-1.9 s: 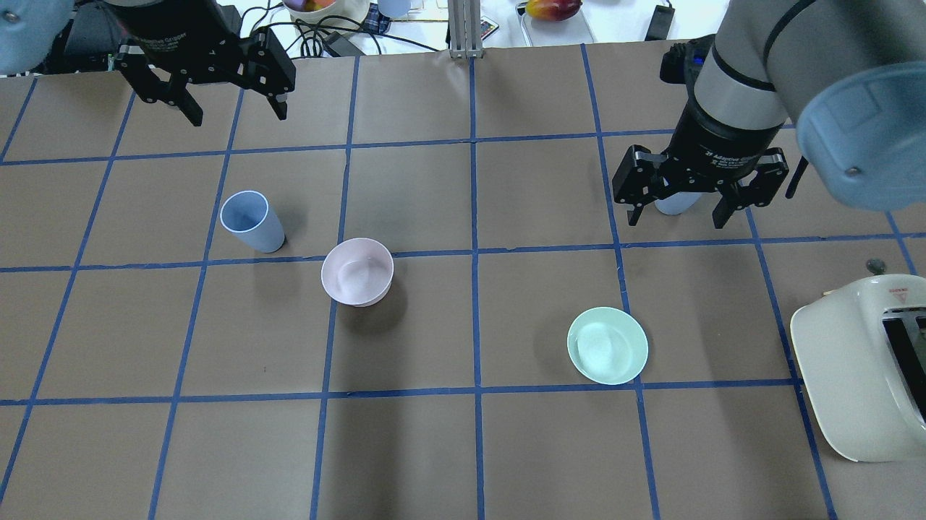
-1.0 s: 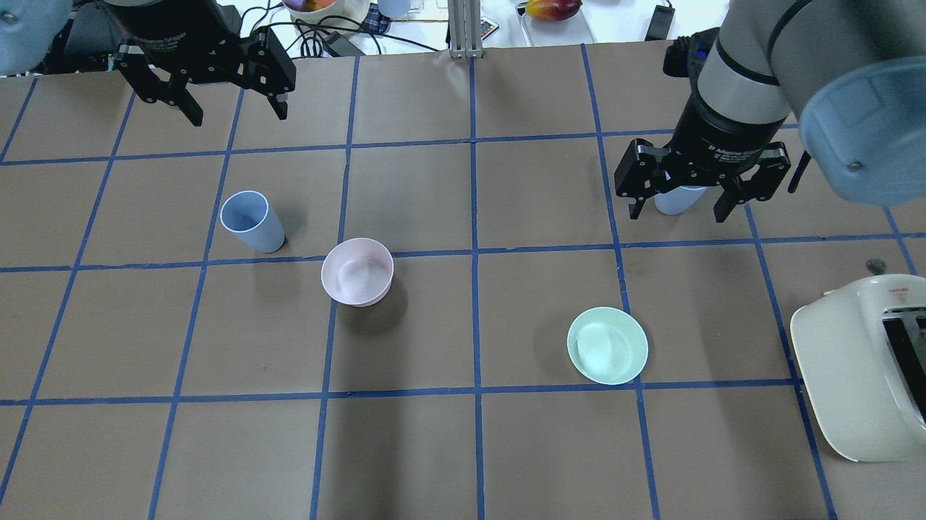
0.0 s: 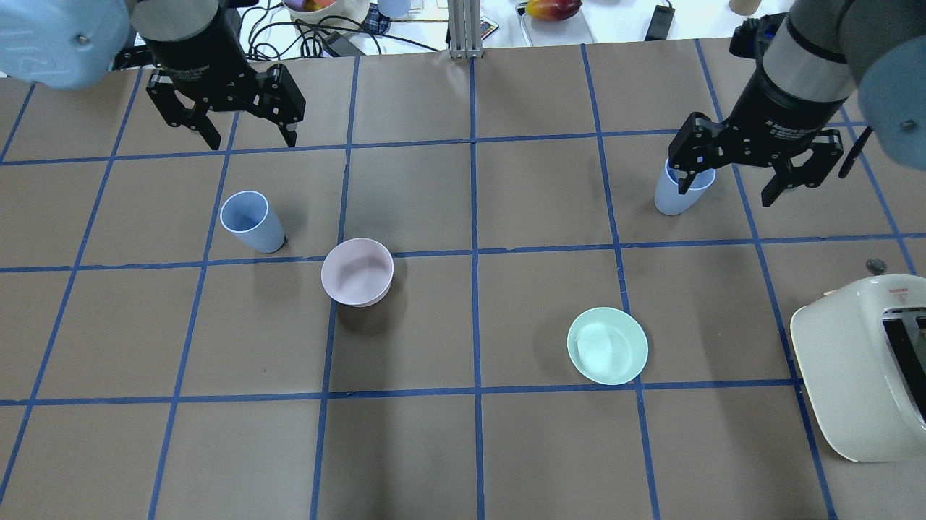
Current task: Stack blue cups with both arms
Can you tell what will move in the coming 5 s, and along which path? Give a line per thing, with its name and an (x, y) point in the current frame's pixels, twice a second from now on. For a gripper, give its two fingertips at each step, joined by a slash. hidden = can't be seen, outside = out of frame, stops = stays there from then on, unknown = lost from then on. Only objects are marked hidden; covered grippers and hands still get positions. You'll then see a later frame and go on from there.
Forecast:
blue cup: (252, 221) (252, 221) (252, 221) (248, 212) (272, 204) (336, 200) (403, 215) (452, 243) (464, 254) (474, 258) (477, 260)
blue cup: (683, 181) (683, 181) (683, 181) (683, 181) (683, 181) (683, 181) (683, 177) (684, 169) (685, 159) (675, 148) (633, 157)
robot's left gripper: (223, 154)/(289, 151) (239, 197)/(292, 198) (252, 223)/(299, 226) (269, 215)/(281, 215) (267, 183)/(270, 184) (341, 167)/(344, 167) (430, 197)/(432, 196) (473, 227)/(475, 226) (489, 241)/(492, 240) (476, 248)/(503, 236) (389, 189)/(449, 175)
robot's right gripper: (692, 184)/(766, 197) (696, 136)/(760, 140) (694, 139)/(753, 140) (703, 150)/(758, 155) (696, 161)/(749, 166) (692, 168)/(735, 173) (701, 175)/(708, 176) (708, 168)/(710, 168) (706, 152)/(708, 152) (697, 144)/(699, 144) (688, 138)/(690, 138)

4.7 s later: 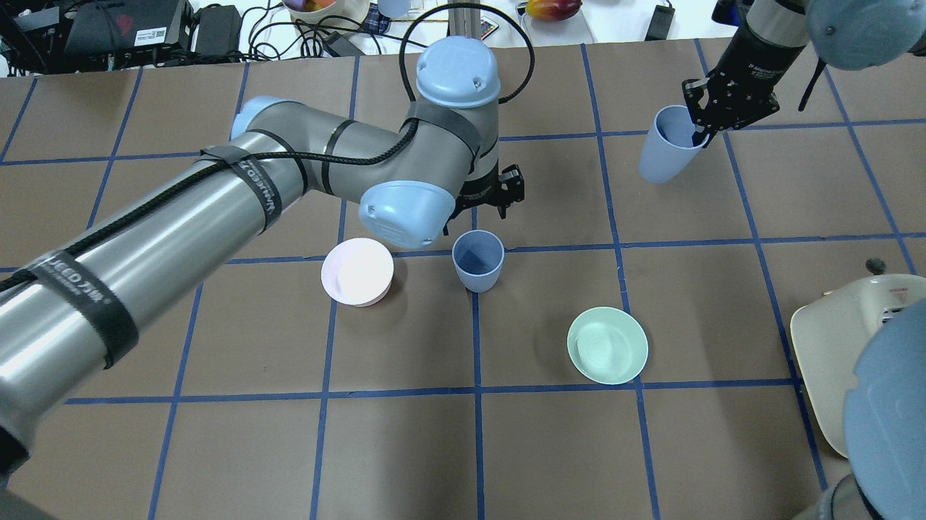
blue cup: (671, 143) (607, 167) (543, 191) (503, 206) (486, 214) (475, 228) (473, 237) (474, 245) stops
robot's left gripper: (449, 228)/(496, 213) (344, 173)/(409, 163) (262, 168)/(337, 163) (233, 191)/(311, 185) (207, 177)/(285, 167) (204, 168)/(281, 157) (220, 168)/(294, 158) stops
robot's right gripper: (696, 143)/(699, 144) (661, 140)/(664, 140) (567, 181)/(570, 181) (521, 210)/(524, 211) (511, 217)/(514, 217) (500, 228)/(503, 228) (498, 233)/(502, 234) (481, 210)/(528, 216) (515, 166)/(579, 171) (590, 129)/(657, 131) (636, 139)/(711, 141)

